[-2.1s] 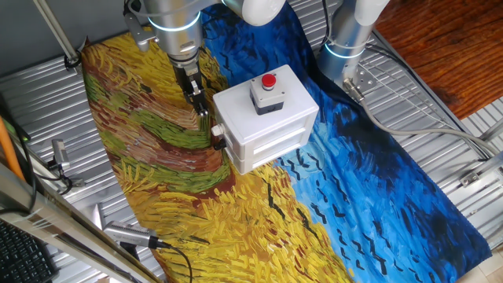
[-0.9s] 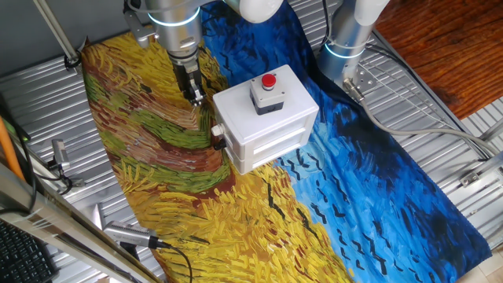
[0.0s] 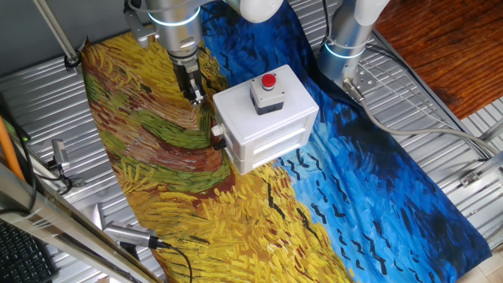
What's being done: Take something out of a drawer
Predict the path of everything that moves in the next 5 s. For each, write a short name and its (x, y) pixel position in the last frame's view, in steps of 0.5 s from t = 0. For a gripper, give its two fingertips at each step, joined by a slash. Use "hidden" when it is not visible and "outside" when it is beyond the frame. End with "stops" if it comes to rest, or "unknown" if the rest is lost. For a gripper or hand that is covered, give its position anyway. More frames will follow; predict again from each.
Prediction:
gripper: (193, 105)/(193, 105) (193, 105)/(193, 105) (193, 103)/(193, 103) (188, 97)/(188, 97) (189, 96)/(189, 96) (188, 102)/(188, 102) (190, 116)/(190, 116) (194, 128)/(194, 128) stops

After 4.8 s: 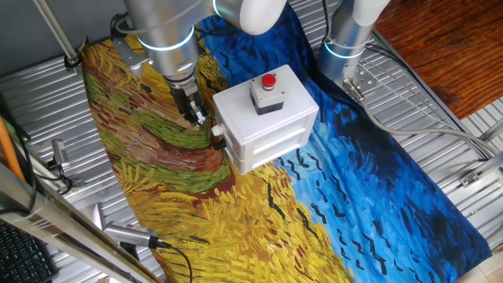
white plastic drawer: (260, 123) (260, 123) (260, 123) (261, 123) (261, 123) (262, 123) (262, 123) (261, 123) (258, 124) (254, 126) (248, 128)
gripper: (195, 125)/(195, 125) (202, 127)/(201, 125) (211, 140)/(202, 124) (216, 140)/(208, 126) (215, 136)/(212, 131) (217, 138)/(210, 128) (219, 138)/(213, 128) (218, 137)/(214, 131) (213, 139)/(209, 133) (207, 142)/(203, 135) (204, 143)/(200, 136)

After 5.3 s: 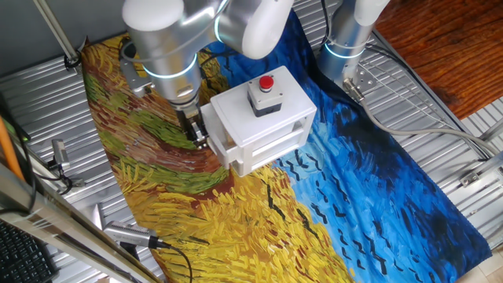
white plastic drawer: (244, 129) (240, 130) (236, 132) (233, 133) (229, 134) (226, 136) (225, 136) stops
wooden block: (234, 134) (230, 136) (227, 136) (223, 137) (220, 139) (217, 140) stops
gripper: (200, 145)/(196, 139) (195, 148)/(191, 141) (190, 151)/(186, 144) (187, 153)/(184, 146) (183, 156)/(179, 149) (180, 158)/(176, 151) (180, 159)/(176, 152) stops

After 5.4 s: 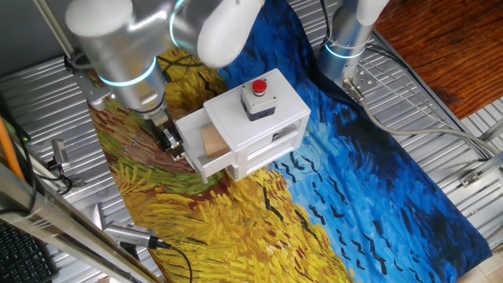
gripper: (178, 155)/(170, 145) (193, 136)/(180, 124) (216, 126)/(197, 108) (215, 132)/(196, 113) (212, 138)/(195, 119) (211, 143)/(197, 121) (214, 147)/(202, 125) (218, 149)/(205, 127) (219, 151)/(207, 129) stops

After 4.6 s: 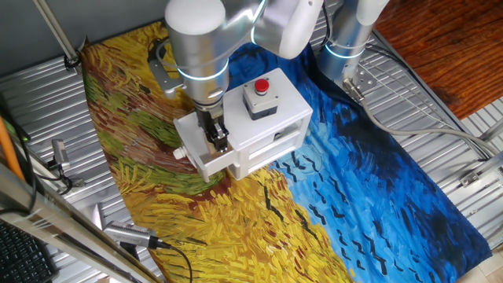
wooden block: (216, 141) (215, 141) (214, 141) (211, 142) (208, 137) (206, 129) (209, 117) (209, 118) (210, 118) (192, 108) (174, 104)
gripper: (219, 150)/(208, 133) (216, 149)/(206, 133) (213, 148)/(202, 133) (210, 149)/(199, 133) (209, 145)/(197, 130) (207, 132)/(193, 118) (213, 120)/(196, 108) (213, 121)/(195, 109) (213, 121)/(196, 108) (197, 112)/(179, 101) (178, 106)/(159, 99)

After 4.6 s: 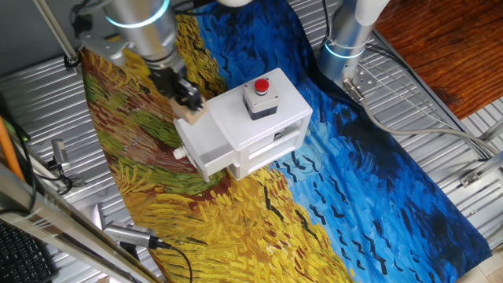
wooden block: (189, 108) (171, 103) (171, 103) (167, 98) (156, 88) (156, 87) (152, 91) (151, 97) (149, 101) stops
gripper: (193, 111)/(175, 101) (177, 106)/(157, 99) (176, 107)/(157, 98) (169, 101)/(154, 89) (158, 91)/(145, 80) (159, 90)/(144, 80) (153, 95)/(140, 82) (150, 103)/(139, 91) (149, 106)/(137, 95) stops

